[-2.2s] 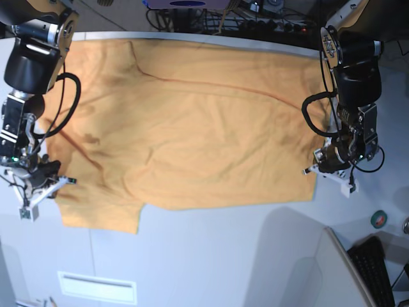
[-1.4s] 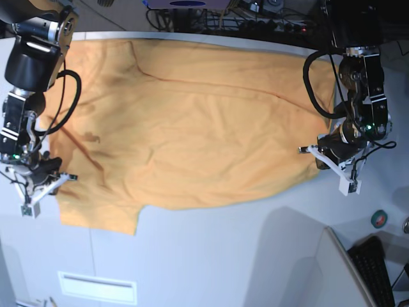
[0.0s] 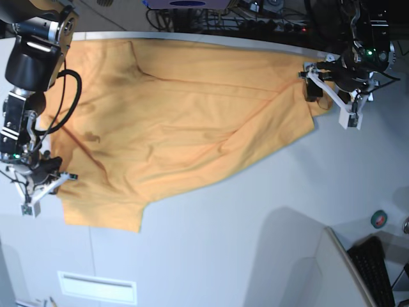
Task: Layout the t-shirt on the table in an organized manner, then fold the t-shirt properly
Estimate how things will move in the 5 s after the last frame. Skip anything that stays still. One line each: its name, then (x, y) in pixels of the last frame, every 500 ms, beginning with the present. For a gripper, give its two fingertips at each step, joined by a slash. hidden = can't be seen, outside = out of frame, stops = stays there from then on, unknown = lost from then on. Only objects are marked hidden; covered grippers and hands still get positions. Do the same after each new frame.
orange t-shirt: (165, 120) (165, 120) (165, 120) (167, 121) (169, 122) (167, 120) (168, 120) (168, 120) (169, 120) (174, 124) (177, 126)
robot's left gripper: (333, 101)/(305, 98) (328, 134)/(306, 139) (310, 135)/(292, 138) (305, 142)/(304, 142) (301, 167)/(300, 167) (300, 135)/(299, 134) (308, 148)/(286, 136) (327, 135)/(306, 136) (314, 132)/(298, 136) (308, 167)/(308, 167) (301, 165)/(300, 165)

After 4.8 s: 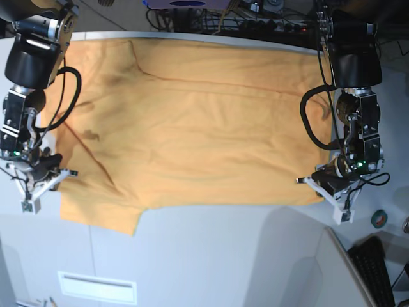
orange t-shirt: (180, 128) (172, 123) (168, 121) (164, 119) (162, 118) stops
robot's left gripper: (317, 192)/(316, 192) (301, 134)/(300, 134) (300, 151)/(299, 151) (265, 125)/(264, 125) (254, 113)/(248, 105) (253, 112)/(235, 90) (301, 128)/(287, 129) (262, 126)/(249, 126) (236, 120)/(223, 118) (262, 130)/(248, 128) (271, 143)/(249, 143)
robot's right gripper: (53, 192)/(53, 192) (53, 192)/(53, 192) (53, 192)/(53, 192) (54, 192)/(54, 192) (54, 192)/(54, 192) (54, 192)/(54, 192) (54, 192)/(54, 192) (60, 193)/(60, 193) (61, 188)/(61, 188) stops

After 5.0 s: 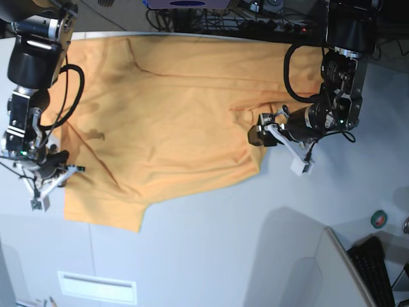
robot's left gripper: (271, 143)/(249, 143) (253, 139)/(231, 139) (242, 131)/(226, 129) (237, 129)/(221, 125) (250, 132)/(226, 129) (234, 134)/(210, 129) (232, 127)/(209, 121) (242, 117)/(219, 108) (238, 115)/(224, 110) (231, 111)/(228, 110) (237, 116)/(219, 109)

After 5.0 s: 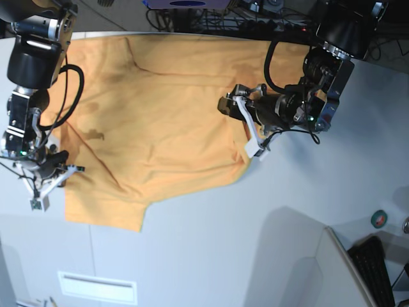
orange t-shirt: (158, 116) (158, 116) (158, 116) (159, 116) (162, 117) (175, 124) (178, 127) (177, 128) (176, 128) (175, 127) (171, 123)
robot's left gripper: (237, 116)/(219, 109) (241, 128)/(223, 122) (239, 120)/(229, 117) (237, 118)/(228, 116) (240, 128)/(239, 128) (284, 181)/(284, 181) (297, 195)/(296, 195) (303, 215)/(303, 215) (306, 190)/(306, 190) (309, 207)/(308, 207) (301, 174)/(300, 174)
robot's right gripper: (61, 188)/(61, 188) (61, 188)/(61, 188) (61, 188)/(61, 188) (61, 188)/(61, 188) (61, 188)/(61, 188) (51, 207)/(51, 207) (48, 211)/(48, 211) (59, 223)/(59, 223) (61, 208)/(61, 208) (50, 223)/(50, 223) (54, 190)/(53, 190)

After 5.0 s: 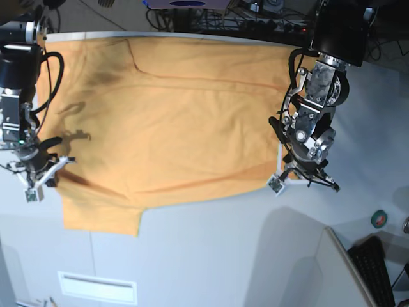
orange t-shirt: (171, 123) (169, 111) (175, 104) (176, 98) (177, 94) (177, 91) (182, 88) stops
robot's left gripper: (301, 174)/(300, 174) (314, 157)/(314, 157) (315, 128)/(314, 127) (325, 127)/(324, 127) (325, 108)/(325, 107) (319, 90)/(318, 90) (332, 92)/(331, 92) (325, 99)/(324, 98) (323, 95)/(323, 95) (356, 109)/(331, 100) (332, 105)/(332, 105)
robot's right gripper: (54, 190)/(53, 190) (46, 170)/(46, 170) (38, 156)/(38, 156) (32, 143)/(32, 143) (28, 122)/(28, 122) (27, 115)/(27, 115) (34, 100)/(34, 100) (39, 87)/(38, 87) (45, 84)/(40, 84) (42, 96)/(31, 96) (42, 109)/(41, 109)

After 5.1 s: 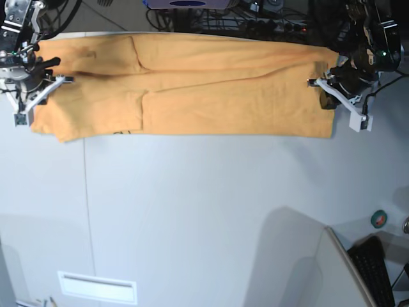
orange t-shirt: (182, 87) (182, 100) (181, 115) (180, 130) (179, 145) stops
robot's left gripper: (322, 107)/(322, 107) (311, 100)/(311, 100) (305, 153)/(305, 153) (336, 155)/(336, 155) (343, 131)/(343, 131) (343, 131)/(343, 131) (344, 131)/(343, 131) (344, 131)/(344, 131) (332, 137)/(332, 137) (304, 154)/(304, 154) (309, 156)/(309, 156)
robot's right gripper: (43, 107)/(43, 107) (59, 104)/(59, 104) (58, 144)/(58, 144) (51, 184)/(42, 182) (61, 171)/(50, 169) (59, 167)/(59, 167) (62, 164)/(62, 164) (69, 145)/(69, 145) (66, 165)/(59, 165) (72, 159)/(72, 159) (67, 157)/(67, 157)

